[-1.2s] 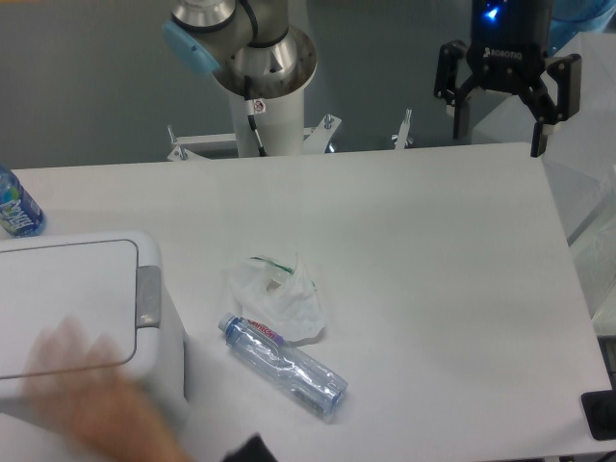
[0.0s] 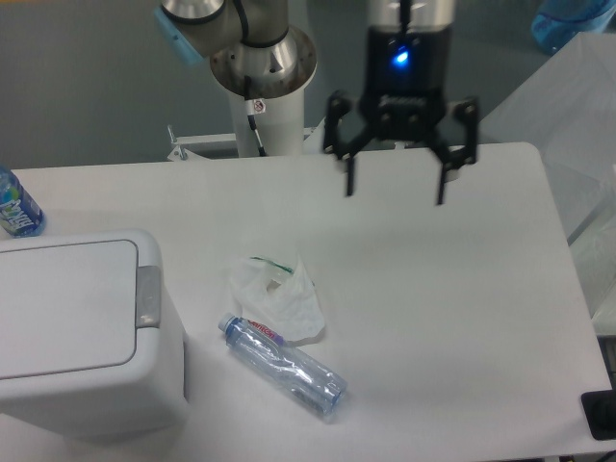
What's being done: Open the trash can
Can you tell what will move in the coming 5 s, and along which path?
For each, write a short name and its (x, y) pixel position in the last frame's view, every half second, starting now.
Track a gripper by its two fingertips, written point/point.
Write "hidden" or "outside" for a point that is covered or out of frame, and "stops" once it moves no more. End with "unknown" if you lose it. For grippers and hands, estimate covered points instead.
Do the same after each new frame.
gripper: (465, 212)/(378, 204) (356, 255)/(271, 244) (290, 289)/(210, 271) (282, 299)/(203, 283) (263, 316)/(184, 303) (250, 326)/(172, 313) (248, 326)/(171, 313) (249, 328)/(172, 315) (251, 329)/(175, 316) (253, 330)/(177, 318) (320, 319)/(242, 307)

